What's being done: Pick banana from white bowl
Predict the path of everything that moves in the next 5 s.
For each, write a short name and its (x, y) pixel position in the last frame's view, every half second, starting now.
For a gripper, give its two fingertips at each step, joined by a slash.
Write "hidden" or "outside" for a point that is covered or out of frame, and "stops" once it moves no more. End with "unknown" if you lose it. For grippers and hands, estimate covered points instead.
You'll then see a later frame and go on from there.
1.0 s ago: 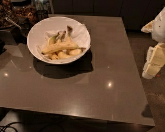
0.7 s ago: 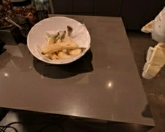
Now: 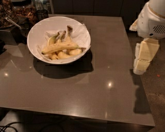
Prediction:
robot gripper: (138, 73)/(131, 29) (125, 68)/(116, 28) (115, 65)/(106, 27) (105, 60)/(95, 24) (91, 51)/(83, 25) (81, 48)/(74, 27) (73, 47)/(67, 31) (71, 48)/(65, 34) (69, 50)/(64, 37) (69, 52)/(65, 40) (68, 51)/(65, 42)

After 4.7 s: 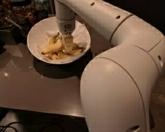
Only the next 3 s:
spotted yellow banana: (62, 47) (62, 47) (63, 47) (66, 48) (69, 49) (72, 55) (75, 62)
robot gripper: (69, 52)/(65, 41) (67, 51)/(65, 43) (69, 50)/(67, 43) (72, 50)/(69, 42) (75, 51)/(72, 43) (78, 56)/(75, 47) (81, 64)/(78, 53)

